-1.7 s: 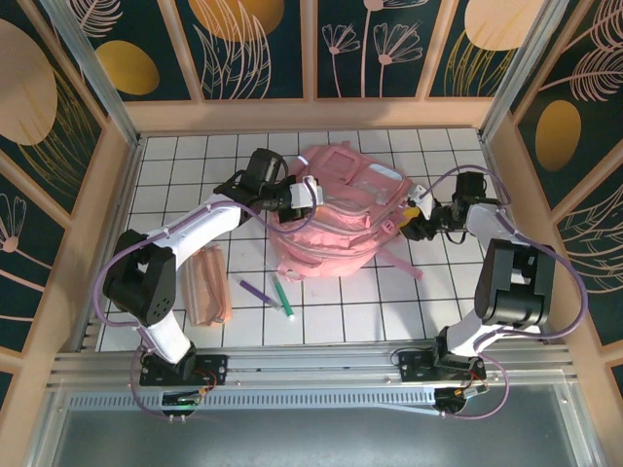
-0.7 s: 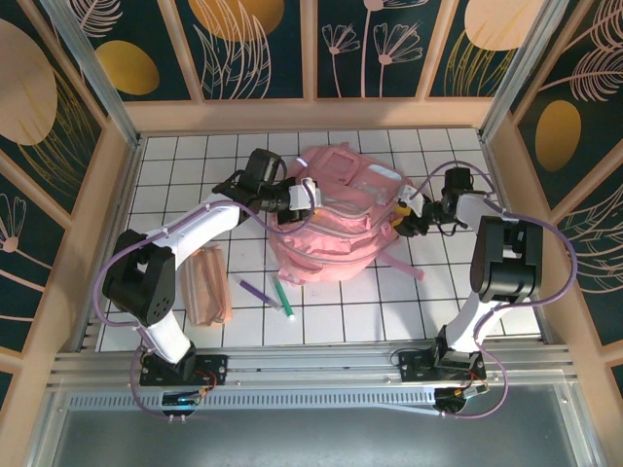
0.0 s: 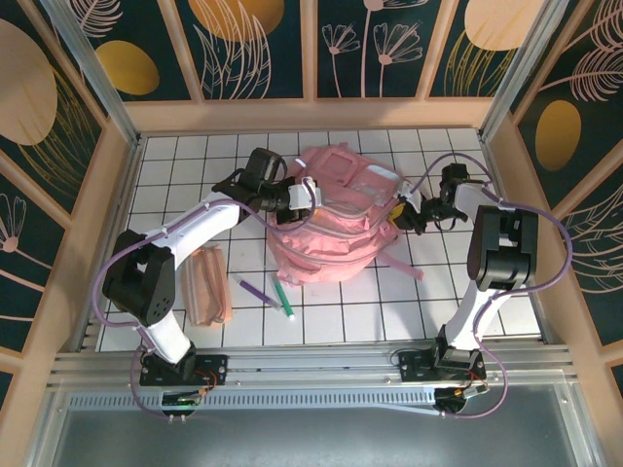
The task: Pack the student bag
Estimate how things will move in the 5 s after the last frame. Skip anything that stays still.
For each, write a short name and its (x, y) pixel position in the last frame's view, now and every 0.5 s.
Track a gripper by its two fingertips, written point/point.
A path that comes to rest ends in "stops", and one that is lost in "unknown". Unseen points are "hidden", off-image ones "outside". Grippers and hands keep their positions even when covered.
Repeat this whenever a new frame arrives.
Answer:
pink backpack: (335, 213) (335, 208) (334, 204) (333, 202) (330, 202) (321, 198) (323, 197) (335, 199) (337, 196) (337, 192) (334, 192)
robot's left gripper: (316, 206)/(316, 206) (314, 202)/(314, 202) (320, 189)/(320, 189) (317, 188)/(317, 188) (312, 192)/(312, 192) (306, 181)/(306, 181) (323, 182)/(323, 182) (333, 185)/(333, 185) (340, 184)/(340, 184) (351, 182)/(351, 182) (350, 181)/(350, 181)
robot's right gripper: (388, 220)/(388, 219) (390, 219)/(390, 219) (390, 211)/(390, 211) (376, 220)/(376, 220) (358, 227)/(358, 227) (363, 191)/(363, 191) (370, 204)/(370, 204) (357, 218)/(357, 218) (377, 195)/(377, 194) (375, 203)/(375, 203) (354, 211)/(354, 210)

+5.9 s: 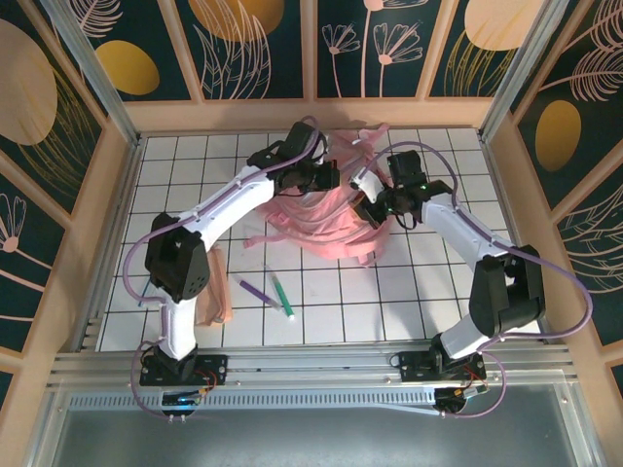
pink backpack: (326, 195) (322, 196) (319, 195) (318, 195) (318, 195) (317, 195) (317, 195) (322, 190) (325, 186) (327, 181) (328, 178)
robot's left gripper: (335, 179)/(335, 179) (335, 177)/(335, 177) (333, 171)/(333, 171) (331, 158)/(331, 158) (332, 164)/(332, 164) (335, 164)/(335, 164) (335, 169)/(335, 169) (326, 143)/(327, 143) (324, 145)/(324, 145) (331, 138)/(331, 138) (333, 134)/(333, 134)
robot's right gripper: (355, 210)/(355, 210) (352, 217)/(352, 217) (340, 221)/(340, 220) (350, 210)/(350, 210) (339, 221)/(339, 221) (346, 223)/(346, 223) (330, 230)/(330, 231) (329, 210)/(329, 210) (314, 221)/(314, 221) (314, 217)/(314, 217) (293, 216)/(293, 216)

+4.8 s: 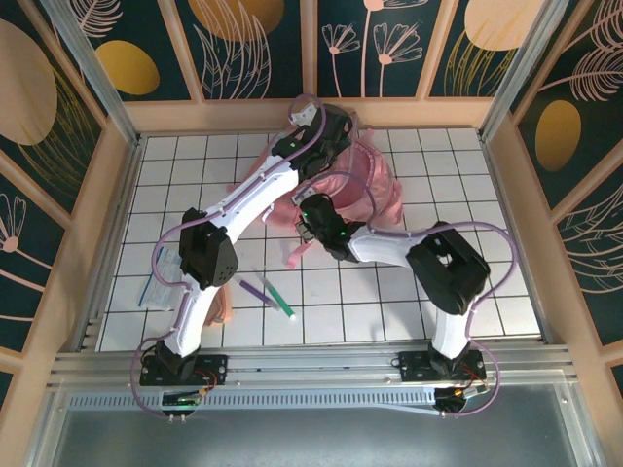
pink backpack: (328, 178) (329, 177) (330, 177) (330, 176) (314, 189) (300, 200) (297, 199) (296, 193) stops
robot's left gripper: (333, 136)/(333, 136) (327, 134)/(328, 134) (330, 130)/(330, 130) (325, 129)/(325, 129) (305, 146)/(305, 146) (288, 168)/(288, 168) (290, 157)/(290, 157) (292, 161)/(292, 161) (294, 156)/(294, 156) stops
robot's right gripper: (306, 216)/(306, 216) (279, 207)/(279, 207) (273, 226)/(280, 221) (297, 242)/(307, 237) (348, 226)/(371, 225) (356, 234)/(386, 236) (315, 279)/(332, 267) (295, 273)/(313, 256) (234, 290)/(251, 266) (205, 295)/(224, 268) (214, 279)/(225, 267)

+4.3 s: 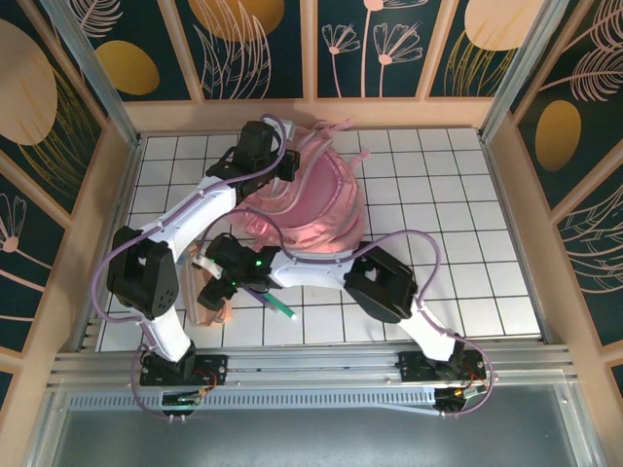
pink backpack: (299, 192) (299, 191) (299, 191) (298, 191) (298, 192) (306, 197) (315, 199) stops
peach pencil case: (206, 286) (206, 283) (209, 282) (226, 275) (304, 255) (349, 210) (327, 193) (311, 193) hidden hidden hidden
robot's left gripper: (294, 156)/(294, 156) (297, 158)/(297, 158) (296, 158)/(296, 158) (294, 157)/(294, 157) (303, 155)/(303, 155) (309, 143)/(309, 143) (318, 140)/(318, 140) (322, 134)/(322, 134) (326, 137)/(326, 137) (328, 140)/(328, 140) (312, 140)/(312, 140)
robot's right gripper: (205, 297)/(222, 271) (209, 287)/(225, 266) (219, 271)/(220, 270) (224, 261)/(225, 260) (314, 244)/(315, 244) (371, 208)/(372, 209) (341, 191)/(342, 192) (323, 188)/(324, 188) (313, 178)/(314, 179) (308, 168)/(311, 174) (327, 176)/(333, 187)

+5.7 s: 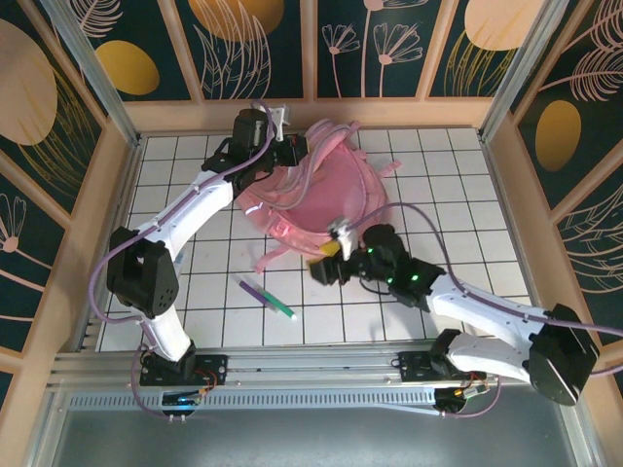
pink backpack: (312, 195) (310, 197) (308, 197) (305, 198) (297, 205) (290, 209) (291, 204) (291, 201) (289, 201) (287, 200) (285, 199)
purple marker: (259, 294) (259, 294) (259, 294) (259, 294) (259, 294) (259, 294) (259, 294) hidden hidden hidden (272, 304)
clear pouch with blue zip: (164, 278) (164, 278) (164, 278) (164, 278) (162, 278) (177, 284) (194, 287) (202, 291) (206, 296) (208, 299) (210, 300)
robot's left gripper: (304, 143)/(304, 143) (299, 145)/(299, 145) (298, 145)/(298, 145) (296, 146)/(296, 146) (283, 159)/(283, 159) (276, 162)/(277, 162) (280, 159)/(280, 159) (274, 153)/(274, 153) (271, 151)/(271, 151) (266, 150)/(266, 150) (263, 151)/(263, 151)
robot's right gripper: (307, 263)/(320, 250) (255, 313)/(256, 275) (188, 293)/(196, 261) (163, 272)/(181, 244) (164, 274)/(182, 245) (190, 286)/(209, 259) (221, 284)/(240, 258) (182, 280)/(200, 250) (194, 311)/(204, 277) (241, 322)/(248, 289) (203, 294)/(216, 262)

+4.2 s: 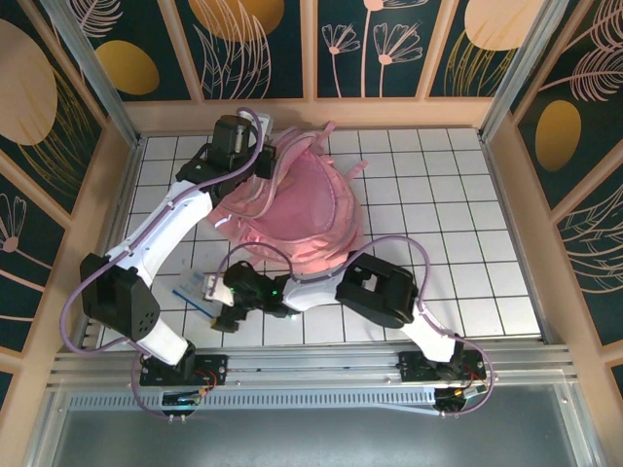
clear pouch with blue zip: (207, 299) (209, 299) (213, 301) (224, 311) (229, 314) (229, 314) (229, 314) (229, 315) (227, 319) (224, 323) (232, 307)
robot's right gripper: (215, 320)/(223, 286) (240, 316)/(247, 283) (201, 295)/(215, 264) (218, 308)/(229, 276) (218, 308)/(229, 282) (212, 310)/(227, 286) (215, 315)/(231, 291) (225, 323)/(245, 296) (230, 334)/(244, 304) (232, 333)/(239, 315) (245, 311)/(247, 306)

